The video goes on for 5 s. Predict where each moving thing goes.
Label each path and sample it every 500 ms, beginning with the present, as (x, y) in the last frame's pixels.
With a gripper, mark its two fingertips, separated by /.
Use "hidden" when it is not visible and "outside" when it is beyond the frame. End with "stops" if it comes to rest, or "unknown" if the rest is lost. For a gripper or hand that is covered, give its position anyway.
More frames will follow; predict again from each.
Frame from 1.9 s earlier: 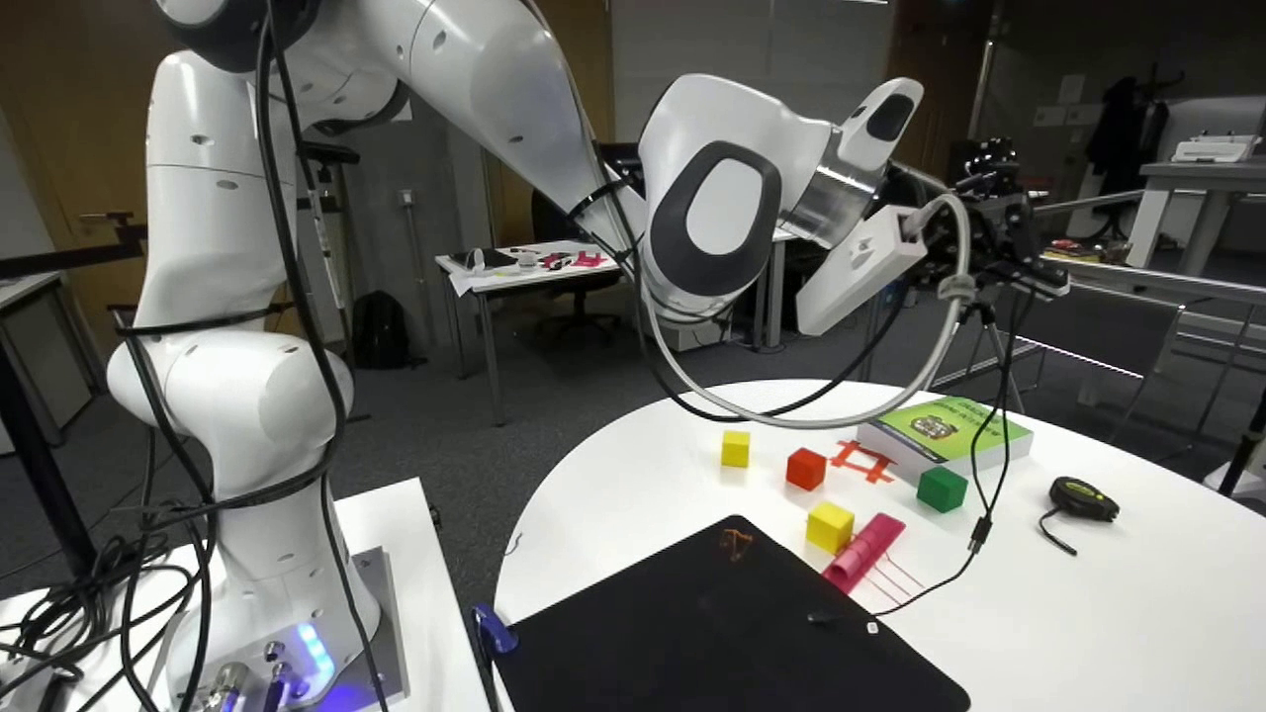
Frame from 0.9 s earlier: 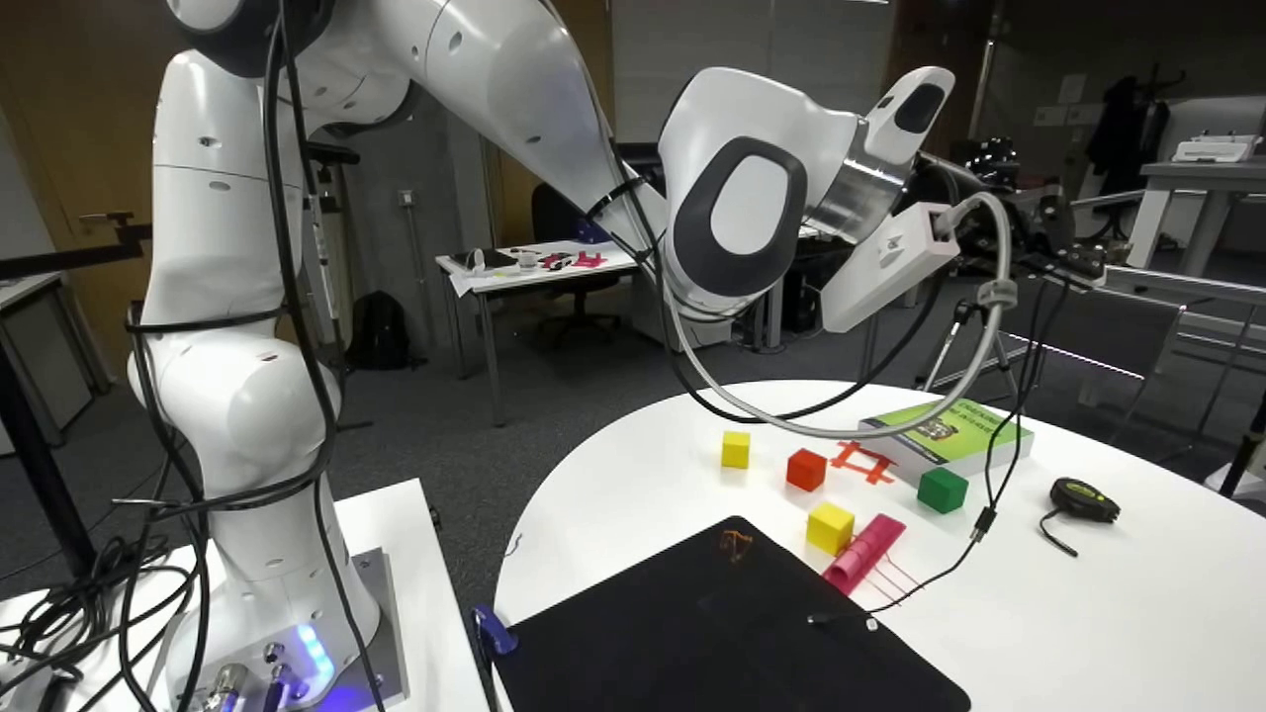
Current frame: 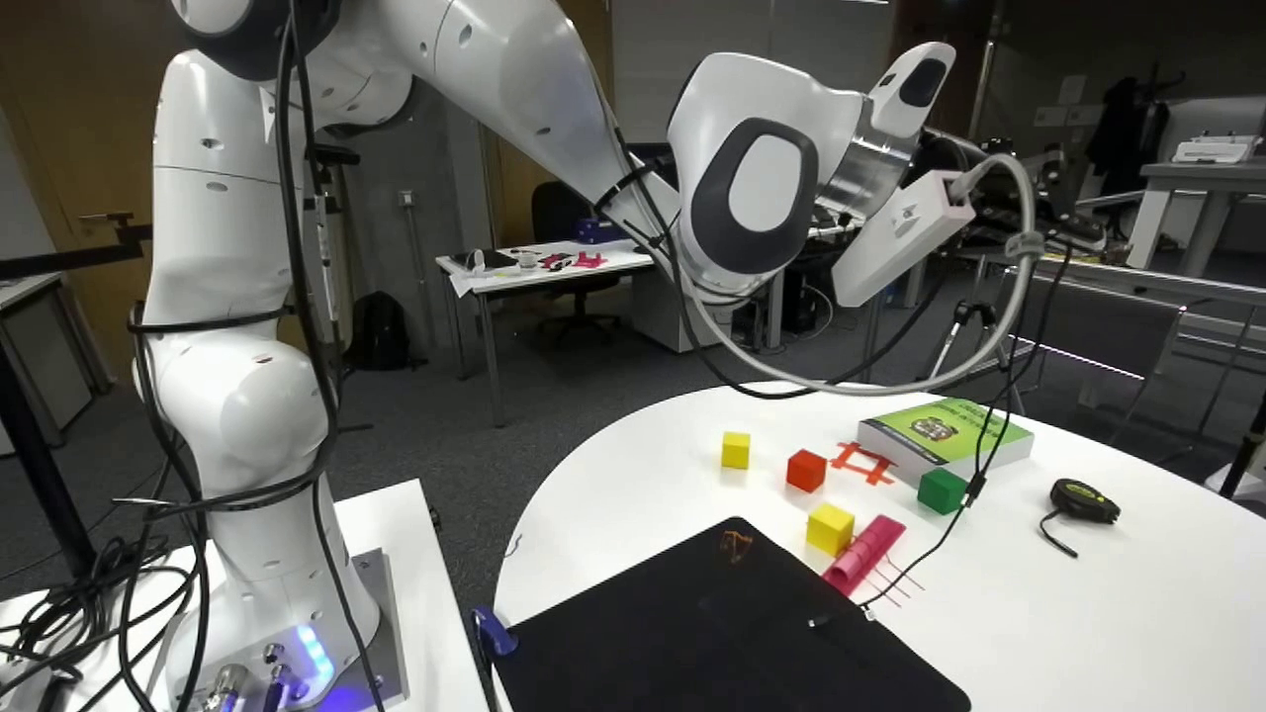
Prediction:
thin black cable: (989, 439) (1041, 343) (1037, 392) (1029, 451) (1000, 504) (941, 522) (888, 515) (851, 499) (808, 496) (777, 502) (768, 525)
gripper: (1099, 243)/(1095, 245) (1100, 62)/(1096, 66) (1018, 62)/(1015, 66) (1086, 230)/(1082, 233) (1072, 330)/(1067, 332) (1012, 386)/(1008, 387) (955, 377)/(951, 377) (908, 372)/(905, 373) (863, 373)/(860, 374) (834, 361)/(824, 364) (842, 344)/(792, 361)

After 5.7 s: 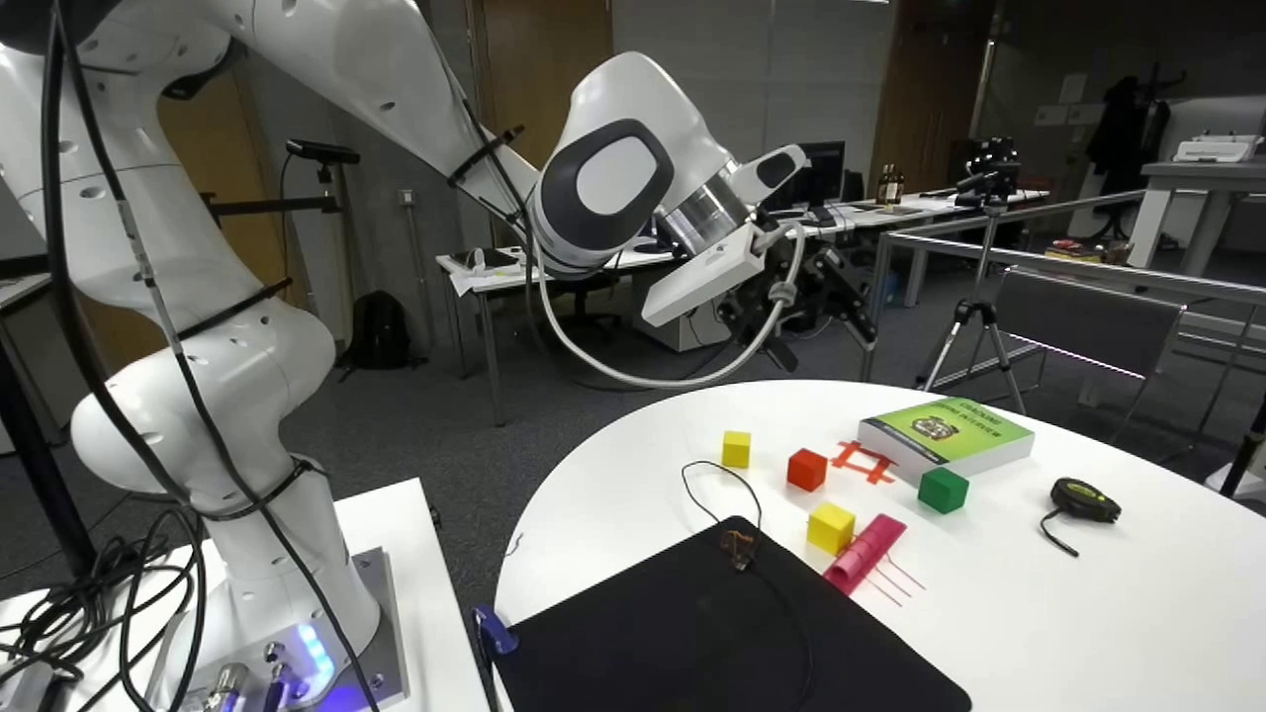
gripper: (871, 345)/(798, 368) (898, 365)/(819, 383) (879, 403)/(802, 415) (841, 477)/(766, 479) (820, 507)/(747, 508) (829, 520)/(753, 517) (811, 533)/(737, 529) (807, 560)/(736, 557) (827, 566)/(758, 567) (837, 577)/(767, 576) (822, 575)/(755, 576)

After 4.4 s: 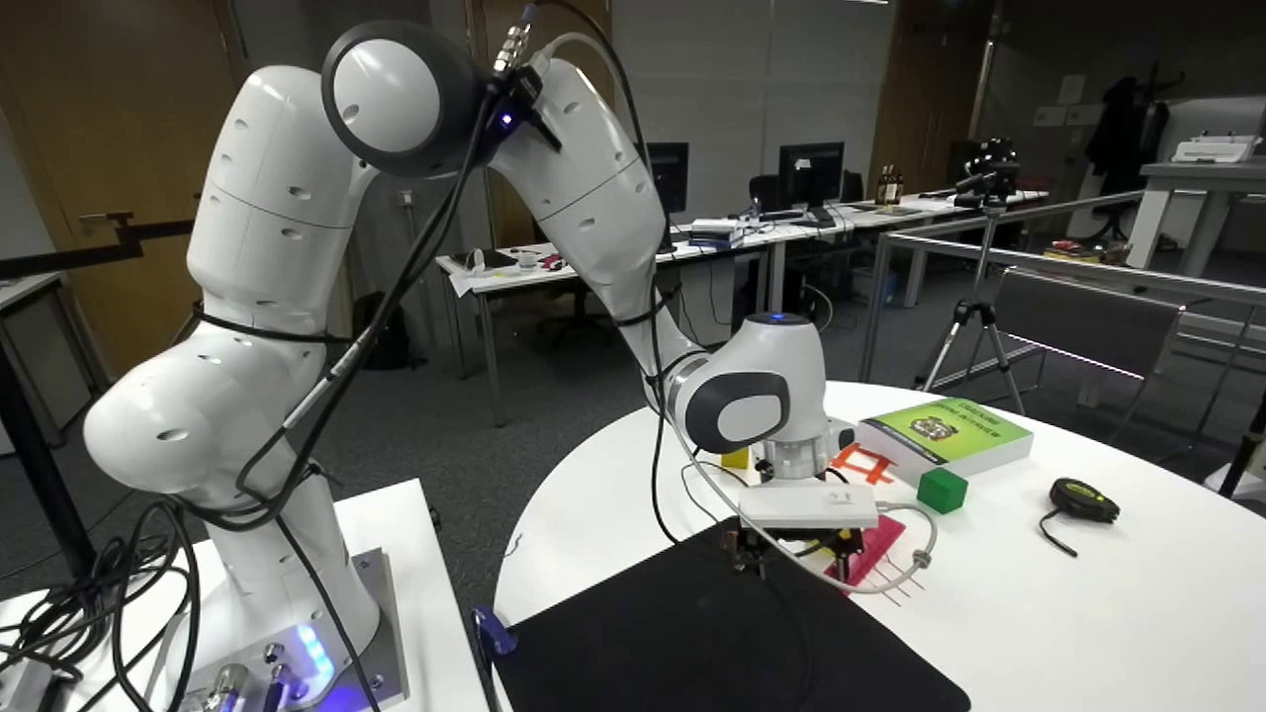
thin black cable: (756, 558) (756, 558) (756, 558) (756, 558) (756, 558) (758, 558) (784, 559) (829, 562) (878, 563) (929, 560) (957, 568)
gripper: (837, 577)/(767, 576) (827, 576)/(758, 576) (820, 573)/(755, 578) (829, 582)/(765, 593) (820, 598)/(758, 607) (813, 601)/(784, 606) (809, 602)/(806, 602) (878, 618)/(876, 618) (951, 628)/(949, 629) (1029, 600)/(1026, 602) (1080, 601)/(1078, 603)

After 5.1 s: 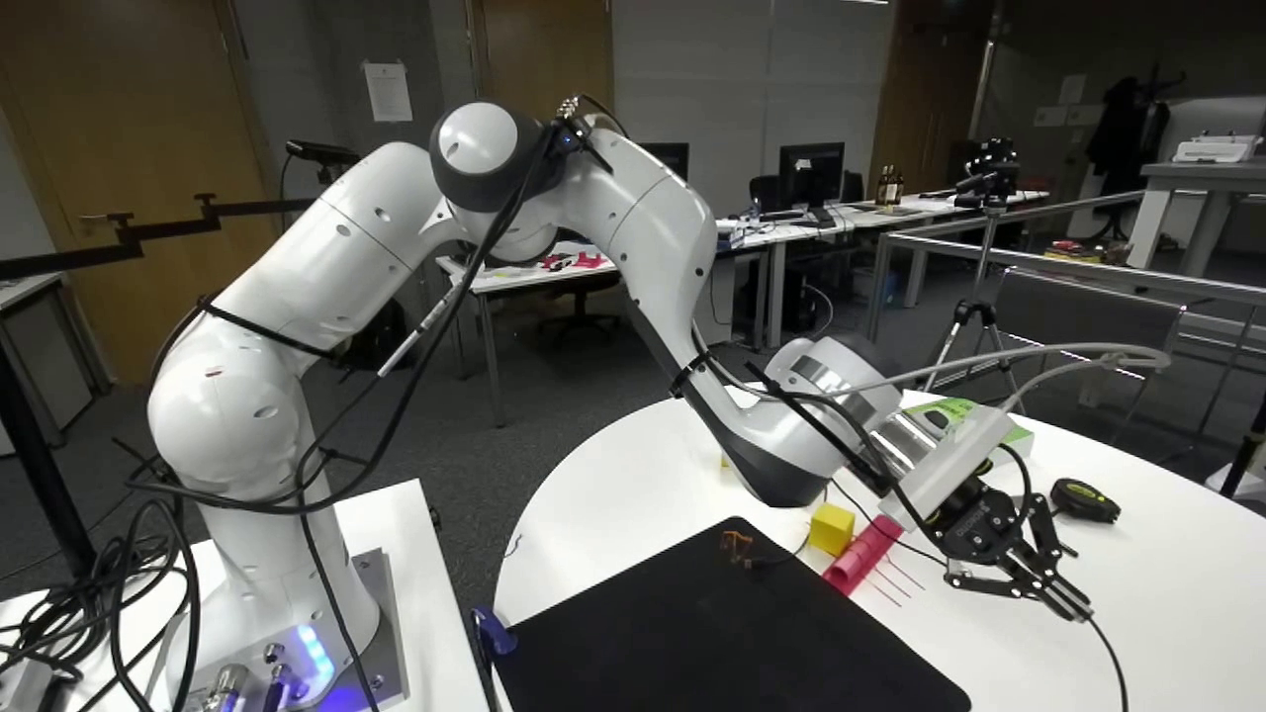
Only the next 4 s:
thin black cable: (959, 570) (966, 582) (916, 566) stops
gripper: (1080, 611)/(1078, 613) (1121, 676)/(1118, 678) (1157, 657)/(1123, 689) (1138, 626)/(1069, 688) (1023, 652)/(941, 686) (941, 618)/(853, 618) (895, 539)/(815, 509) (881, 505)/(805, 475) (876, 493)/(804, 461)

